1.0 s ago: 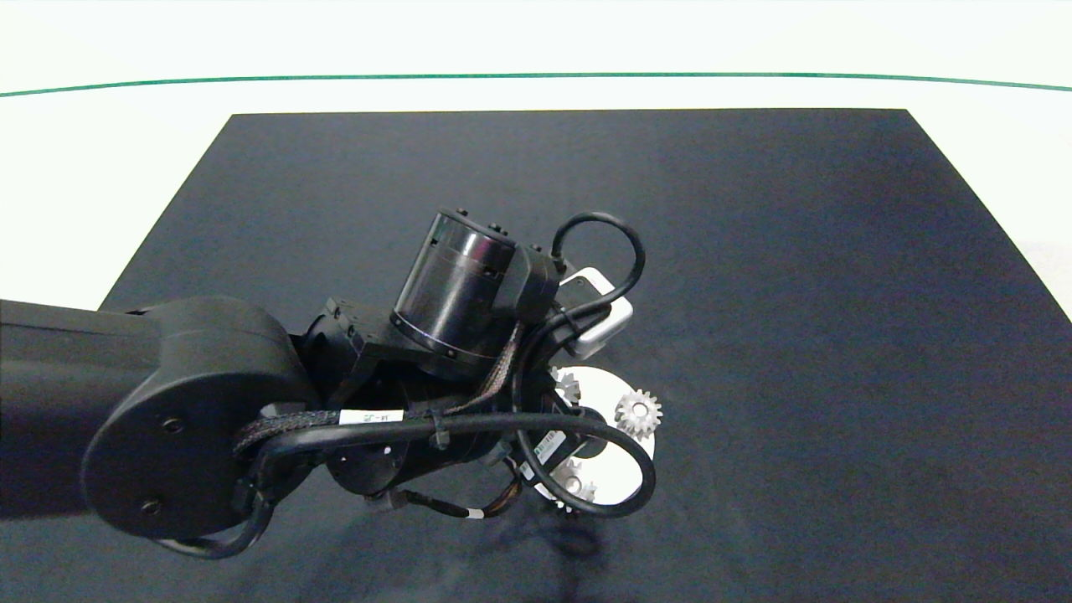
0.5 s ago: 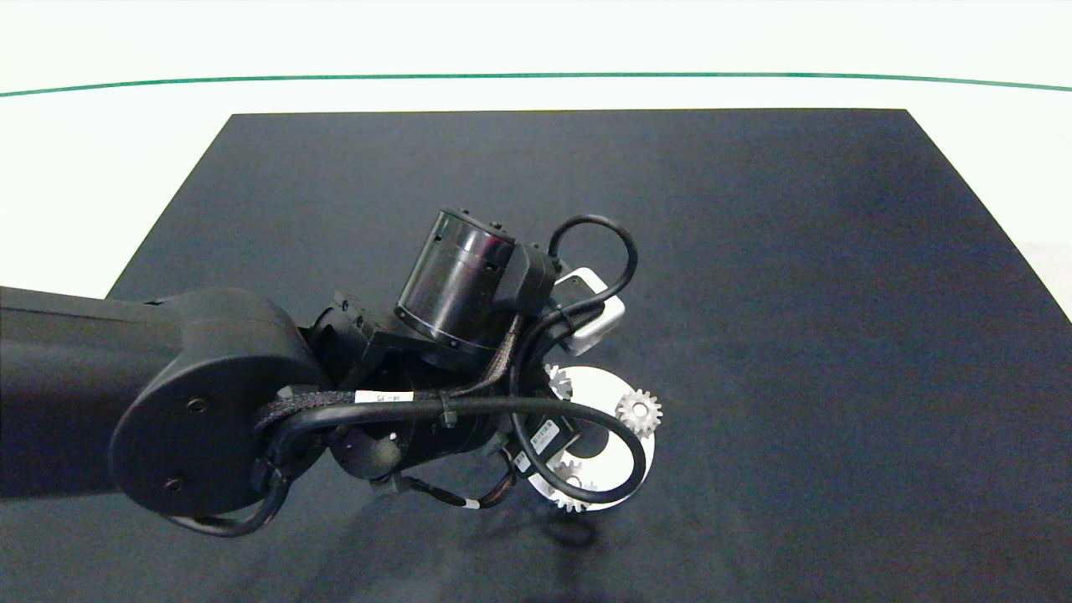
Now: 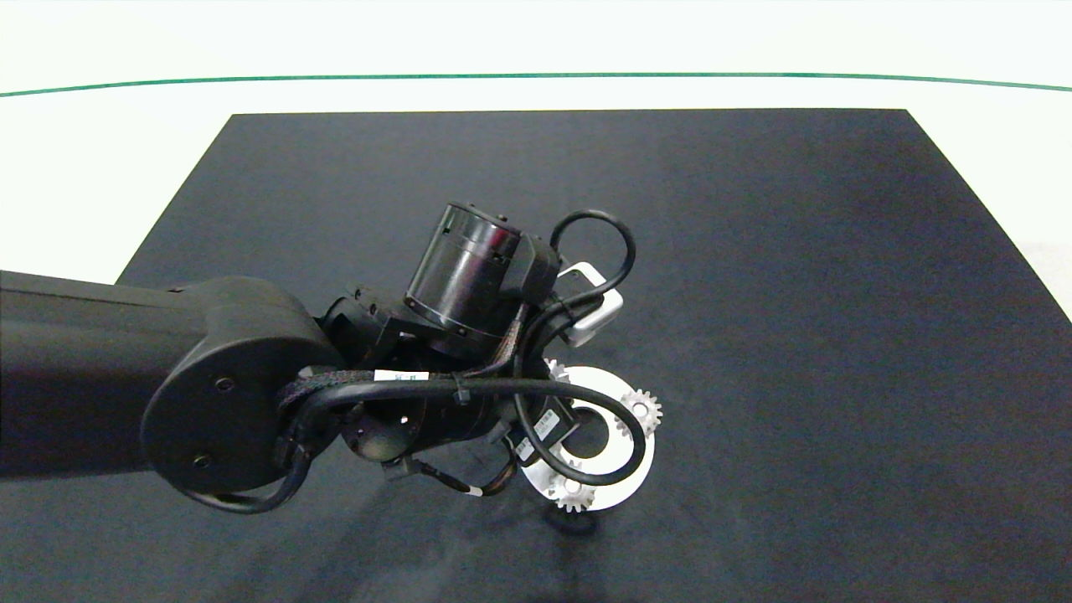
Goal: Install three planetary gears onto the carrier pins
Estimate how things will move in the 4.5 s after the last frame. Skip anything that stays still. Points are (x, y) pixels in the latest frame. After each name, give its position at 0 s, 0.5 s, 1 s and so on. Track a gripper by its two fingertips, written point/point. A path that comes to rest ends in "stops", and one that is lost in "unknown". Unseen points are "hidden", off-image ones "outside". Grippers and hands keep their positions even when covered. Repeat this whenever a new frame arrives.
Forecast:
robot's left gripper: (546, 372)/(552, 379) (549, 373)/(554, 379) (538, 371)/(543, 378) (540, 372)/(545, 379) (542, 375)/(548, 382) (548, 374)/(553, 381) (524, 339)/(583, 416) (523, 339)/(583, 416) (484, 316)/(550, 393) (210, 269)/(310, 325)

